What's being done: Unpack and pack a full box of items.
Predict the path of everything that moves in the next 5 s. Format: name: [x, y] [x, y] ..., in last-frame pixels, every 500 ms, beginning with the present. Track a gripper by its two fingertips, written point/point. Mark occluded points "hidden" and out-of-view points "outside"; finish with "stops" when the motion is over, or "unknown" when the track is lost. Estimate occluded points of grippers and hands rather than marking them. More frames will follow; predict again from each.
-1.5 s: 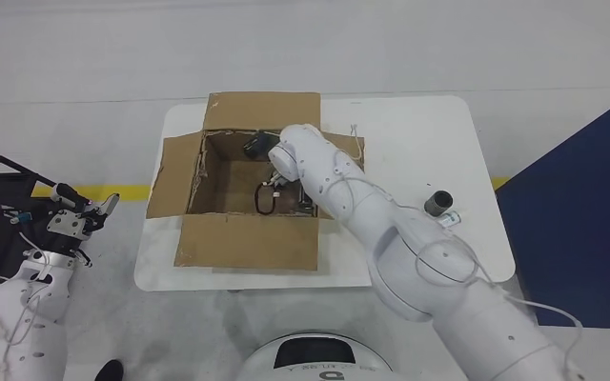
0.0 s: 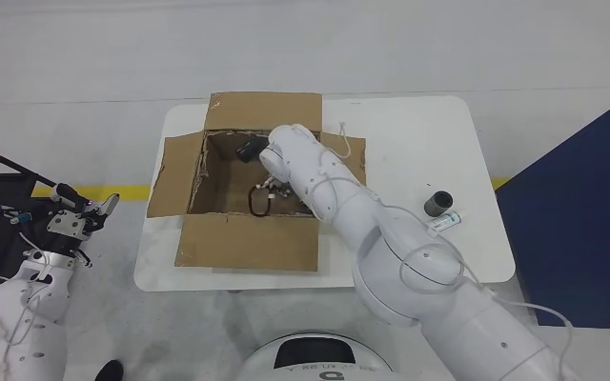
small metal fitting: hidden hidden hidden hidden hidden hidden [362, 148] [407, 183] [400, 190] [400, 189] hidden
robot's right gripper: [271, 190]/[287, 174] [278, 200]/[292, 186] [276, 175]/[276, 175] [250, 150]/[250, 150] [258, 139]/[259, 139] [281, 149]/[281, 149] [381, 150]/[381, 150] [414, 190]/[414, 190] [406, 195]/[408, 196] [392, 176]/[418, 178] [314, 165]/[338, 158]

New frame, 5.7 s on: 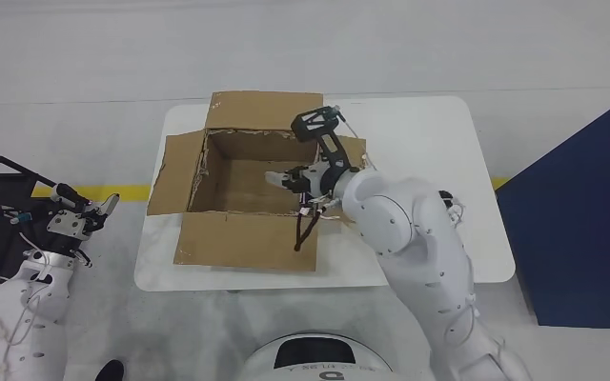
blue spray can: [306, 190] [306, 190] [306, 190] [302, 190] [293, 188] [287, 185] [277, 175] [264, 160] [294, 153] [358, 163] [373, 178]
robot's right gripper: [263, 177]/[320, 153] [231, 170]/[282, 157] [247, 175]/[300, 172] [258, 180]/[308, 178] [251, 174]/[301, 171] [262, 183]/[308, 180] [272, 183]/[295, 181] [254, 163]/[265, 161] [277, 150]/[290, 147] [362, 164]/[372, 163] [365, 172]/[375, 171]

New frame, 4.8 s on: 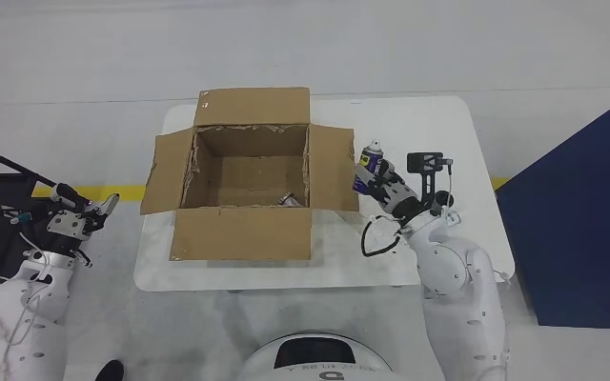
blue spray can: [367, 168] [381, 189] [391, 195] [393, 196] [391, 199] [383, 201] [373, 201] [380, 200] [392, 198] stops
robot's right gripper: [361, 164]/[371, 163] [373, 188]/[382, 187] [389, 189]/[398, 187] [387, 192]/[396, 190] [383, 196]/[397, 194] [384, 200]/[401, 198] [384, 206]/[407, 202] [377, 217]/[416, 205] [377, 217]/[415, 206] [385, 200]/[421, 192] [379, 199]/[413, 189]

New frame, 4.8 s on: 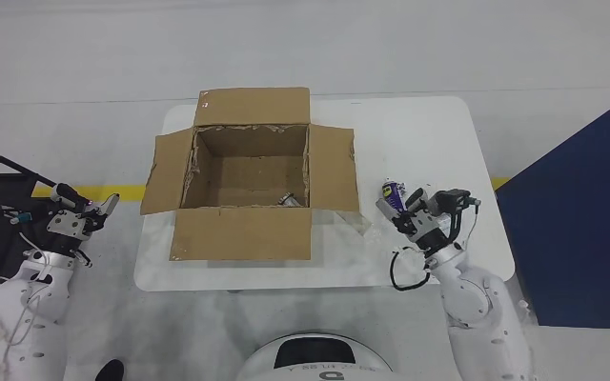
silver metal cylinder: [291, 202] [291, 202] [291, 202] [291, 202] [291, 202] [291, 202] [291, 202] hidden [292, 201] [271, 200] [269, 199]
robot's right gripper: [376, 201]/[411, 190] [345, 191]/[391, 160] [281, 175]/[324, 137] [275, 166]/[315, 134] [270, 173]/[282, 136] [275, 196]/[272, 163] [272, 207]/[266, 182] [283, 208]/[279, 190] [281, 189]/[280, 186] [269, 186]/[269, 178] [262, 204]/[263, 186]

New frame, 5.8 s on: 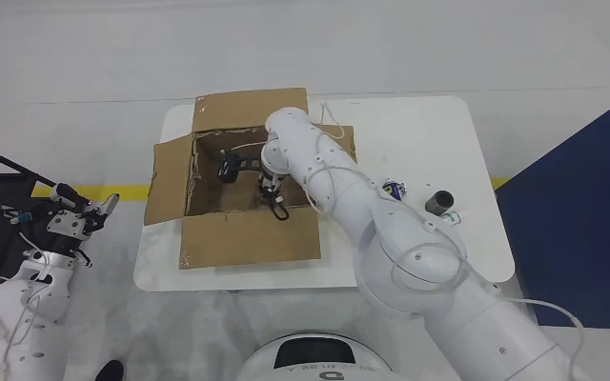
robot's right gripper: [263, 202]/[267, 184] [258, 200]/[261, 184] [265, 202]/[269, 187] [263, 200]/[269, 184] [250, 207]/[271, 164] [251, 213]/[274, 173] [260, 211]/[275, 188] [265, 187]/[265, 187] [263, 187]/[267, 179] [263, 209]/[281, 168] [268, 219]/[284, 178]

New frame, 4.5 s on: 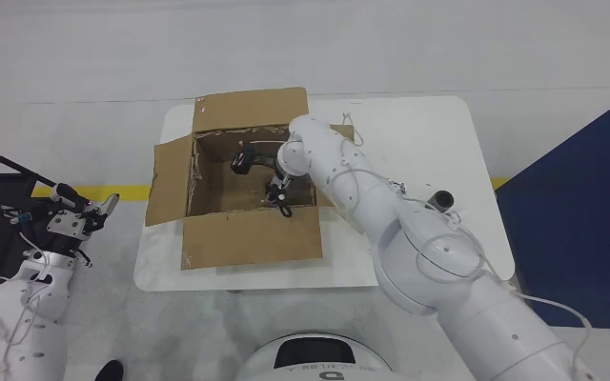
robot's right gripper: [263, 209]/[281, 168] [268, 219]/[284, 178] [267, 212]/[282, 179] [265, 206]/[282, 173] [273, 197]/[284, 178] [267, 186]/[271, 177] [256, 176]/[259, 166] [250, 163]/[253, 153] [269, 172]/[269, 172] [260, 202]/[281, 162] [259, 216]/[281, 172]

